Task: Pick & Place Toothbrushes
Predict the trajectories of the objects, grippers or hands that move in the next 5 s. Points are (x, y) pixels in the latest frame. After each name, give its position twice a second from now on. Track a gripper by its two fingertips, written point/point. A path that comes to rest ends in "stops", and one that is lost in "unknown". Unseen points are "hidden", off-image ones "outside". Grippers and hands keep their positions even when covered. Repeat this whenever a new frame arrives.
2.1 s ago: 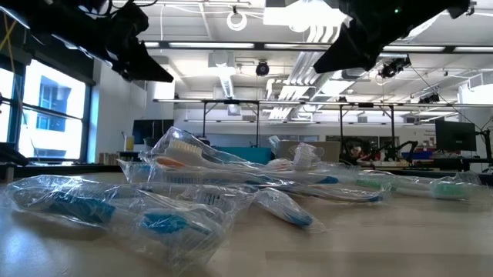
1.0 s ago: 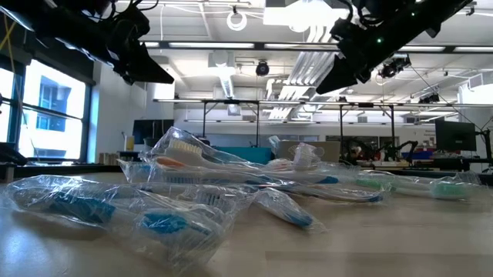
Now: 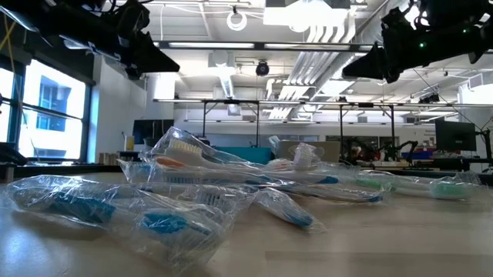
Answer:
robot's left gripper: (180, 68)/(180, 68) (189, 73)/(189, 73) (205, 78)/(205, 78) (207, 77)/(207, 77) (207, 96)/(207, 96) (207, 95)/(207, 95) (207, 99)/(208, 98) (219, 94)/(223, 88) (227, 90)/(231, 83) (236, 122)/(240, 116) (243, 155)/(247, 152)
robot's right gripper: (343, 71)/(344, 73) (346, 70)/(346, 72) (354, 70)/(355, 72) (355, 73)/(356, 75) stops

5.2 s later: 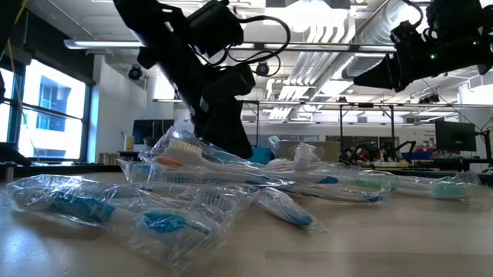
orange toothbrush in clear wrapper: hidden hidden hidden hidden hidden (271, 153) (262, 119) (227, 101) (198, 104) (178, 110) (176, 109)
green toothbrush in clear wrapper: (377, 177) (377, 177) (377, 177) (377, 177) (375, 175) (371, 170) (378, 153) (403, 173) (408, 178) stops
robot's left gripper: (244, 158)/(249, 156) (241, 168)/(246, 167) (239, 180)/(244, 179) (238, 181)/(243, 180) (240, 181)/(241, 181) (237, 165)/(238, 165) (233, 122)/(233, 121) (191, 105)/(191, 103) (181, 103)/(183, 102) (161, 111)/(162, 111) (169, 115)/(171, 115)

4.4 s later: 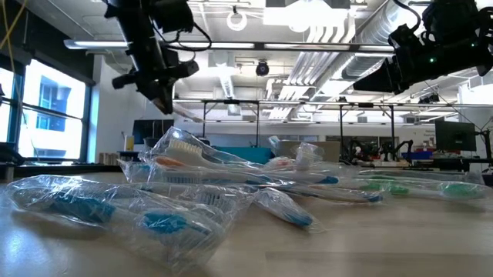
orange toothbrush in clear wrapper: (179, 110) (176, 109) (169, 123) (162, 138) (161, 140) (160, 140) (159, 141) stops
robot's left gripper: (167, 112)/(169, 112) (166, 109)/(168, 109) (170, 122)/(172, 122) (173, 133)/(175, 132) (173, 133)/(176, 133) (168, 134)/(180, 133) (165, 134)/(175, 134) (179, 127)/(187, 126) (182, 132)/(191, 131) (171, 137)/(180, 137) (185, 117)/(193, 116)

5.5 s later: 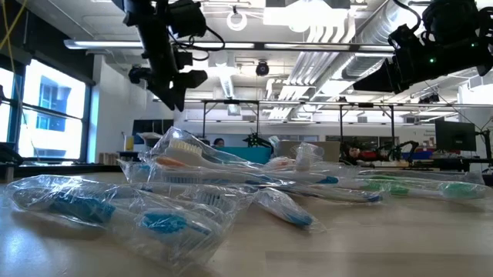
robot's left gripper: (173, 108)/(181, 109) (180, 122)/(182, 122) (170, 126)/(170, 126) (185, 99)/(185, 99) (186, 79)/(186, 79) (168, 69)/(168, 69) (158, 66)/(158, 66) (147, 84)/(147, 84) (148, 78)/(148, 78) (148, 80)/(148, 80) (146, 83)/(146, 83)
robot's right gripper: (353, 87)/(354, 88) (353, 87)/(354, 88) (353, 87)/(354, 88) (353, 86)/(354, 87) (353, 85)/(354, 86) (349, 73)/(350, 76) (340, 68)/(340, 70) (332, 98)/(332, 98) (352, 140)/(352, 140) (374, 159)/(373, 161) (385, 167)/(382, 169)

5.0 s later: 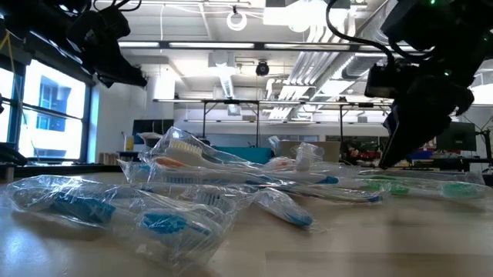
green toothbrush in clear wrapper: (408, 178) (408, 179) (407, 179) (396, 159) (370, 109) (328, 78) (306, 93) (290, 117) (290, 130) (291, 144) (291, 152)
robot's right gripper: (385, 167)/(382, 169) (393, 195)/(389, 193) (390, 192)/(390, 192) (390, 173)/(390, 173) (359, 108)/(359, 108) (319, 80)/(319, 80) (300, 95)/(300, 95) (285, 121)/(286, 121) (295, 137)/(296, 137) (291, 133)/(300, 135) (293, 101)/(300, 106)

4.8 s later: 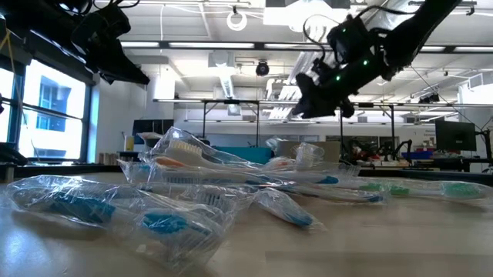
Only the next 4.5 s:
robot's left gripper: (149, 81)/(149, 81) (149, 81)/(149, 81) (146, 84)/(146, 84) (145, 86)/(145, 86) (154, 72)/(154, 72) (158, 64)/(158, 64) (157, 65)/(157, 65) (168, 68)/(168, 68) (173, 63)/(173, 63) (196, 48)/(196, 48)
robot's right gripper: (293, 114)/(301, 117) (291, 99)/(297, 105) (293, 102)/(294, 103) (312, 88)/(312, 88) (317, 69)/(317, 69) (322, 88)/(322, 88) (327, 97)/(327, 97) (331, 104)/(331, 104) stops

